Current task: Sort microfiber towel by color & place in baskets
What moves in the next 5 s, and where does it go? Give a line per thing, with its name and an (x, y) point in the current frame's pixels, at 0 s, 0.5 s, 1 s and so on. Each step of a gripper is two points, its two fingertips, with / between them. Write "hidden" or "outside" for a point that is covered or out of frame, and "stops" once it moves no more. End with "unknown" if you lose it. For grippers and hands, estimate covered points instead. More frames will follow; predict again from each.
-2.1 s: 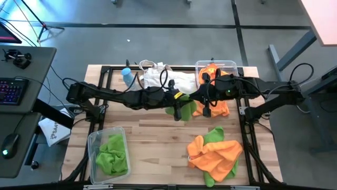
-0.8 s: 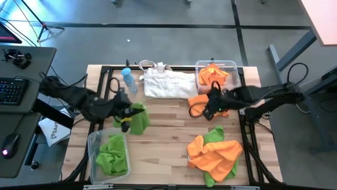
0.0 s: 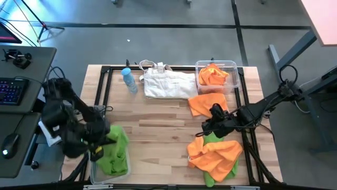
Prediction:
green microfiber towel: (111, 146) (107, 157) stops
robot's left gripper: (117, 140)/(117, 140) (117, 154)/(117, 154) (115, 145)/(115, 145) (114, 151)/(114, 151) (120, 150)/(121, 151) (115, 151)/(116, 155) (112, 148)/(113, 152) (112, 147)/(113, 151) (112, 145)/(114, 150) (109, 140)/(111, 146) (105, 143)/(107, 149)

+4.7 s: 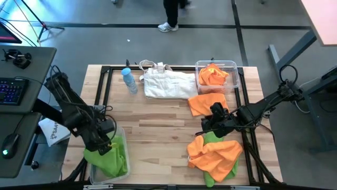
robot's left gripper: (108, 139)/(111, 145) (104, 147)/(106, 153) (111, 152)/(113, 159) (108, 152)/(110, 159) (114, 136)/(116, 142) (137, 111)/(140, 116) (145, 108)/(148, 113) (145, 105)/(149, 110) (145, 102)/(149, 107) stops
robot's right gripper: (202, 119)/(205, 117) (202, 119)/(205, 117) (202, 118)/(205, 117) (202, 119)/(205, 117) (202, 119)/(205, 117) (203, 116)/(206, 115) (207, 108)/(209, 107) (210, 117)/(213, 116) (210, 128)/(212, 126) (218, 141)/(218, 138) (216, 152)/(213, 143)

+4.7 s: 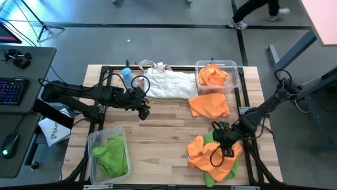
orange microfiber towel: (214, 157) (215, 156) (215, 156) (212, 139) (209, 98) (220, 72) (217, 74) (215, 75) stops
robot's left gripper: (146, 102)/(150, 107) (146, 102)/(150, 107) (146, 102)/(150, 107) (146, 100)/(150, 104) (148, 90)/(151, 96) (146, 83)/(149, 89) (148, 79)/(151, 84) stops
robot's right gripper: (218, 146)/(218, 141) (215, 151)/(213, 143) (221, 145)/(221, 145) (219, 124)/(219, 124) (222, 90)/(222, 90) (237, 60)/(237, 60) (223, 56)/(223, 56) (222, 65)/(222, 65) (216, 75)/(216, 75) (211, 78)/(211, 78) (213, 74)/(217, 74)

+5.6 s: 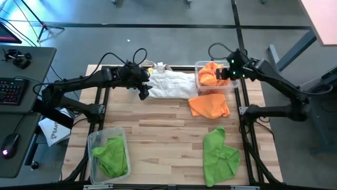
green microfiber towel: (219, 157) (219, 157) (219, 157) (219, 157) (219, 157) (211, 147) (185, 118) (178, 106) (175, 103) (175, 106) (165, 106)
robot's left gripper: (149, 81)/(152, 87) (154, 87)/(156, 94) (155, 97)/(157, 103) (155, 101)/(157, 107) (155, 101)/(157, 107) (155, 101)/(157, 106) (163, 97)/(165, 104) (174, 96)/(176, 104) (175, 93)/(177, 100) (177, 98)/(177, 98) (171, 101)/(171, 101)
robot's right gripper: (221, 75)/(226, 75) (215, 98)/(219, 97) (215, 112)/(219, 109) (215, 133)/(219, 132) (213, 139)/(217, 138) (204, 129)/(204, 129) (185, 108)/(185, 108) (179, 96)/(179, 96) (176, 99)/(176, 99) (175, 98)/(175, 98) (188, 104)/(189, 100)

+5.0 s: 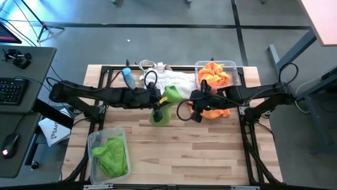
green microfiber towel: (165, 106) (141, 115) (122, 137) (119, 154) (118, 158) (115, 158) (113, 158) stops
robot's left gripper: (171, 101)/(171, 101) (148, 107)/(148, 107) (128, 134)/(128, 134) (121, 165)/(121, 165) (117, 152)/(117, 152) (106, 151)/(106, 151) (112, 156)/(112, 156) (115, 155)/(115, 155) (111, 156)/(113, 159) (106, 158)/(108, 160) (104, 153)/(106, 155)
robot's right gripper: (188, 104)/(189, 100) (194, 102)/(196, 99) (194, 102)/(196, 99) (194, 100)/(196, 96) (192, 100)/(194, 96) stops

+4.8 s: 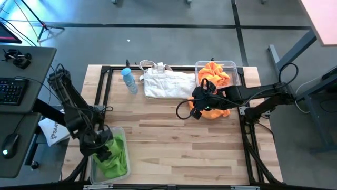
orange microfiber towel: (209, 106) (209, 106) (209, 106) (209, 106) (209, 106) (209, 106) (209, 106) (208, 107) (203, 109) (211, 79) (215, 68)
robot's left gripper: (105, 157)/(107, 159) (101, 146)/(103, 149) (114, 128)/(116, 131) (141, 111)/(143, 115) (152, 103)/(153, 106) (151, 97)/(153, 101) (152, 93)/(153, 96) (152, 93)/(153, 96) (152, 92)/(153, 96) (151, 89)/(152, 93) (151, 89)/(152, 92)
robot's right gripper: (191, 100)/(193, 97) (191, 100)/(193, 97) (191, 100)/(193, 97) (191, 101)/(194, 98) (205, 108)/(209, 105) (212, 107)/(215, 107) (210, 102)/(216, 102) (204, 106)/(212, 105) (203, 106)/(204, 106) (211, 65)/(212, 65) (221, 61)/(221, 61)

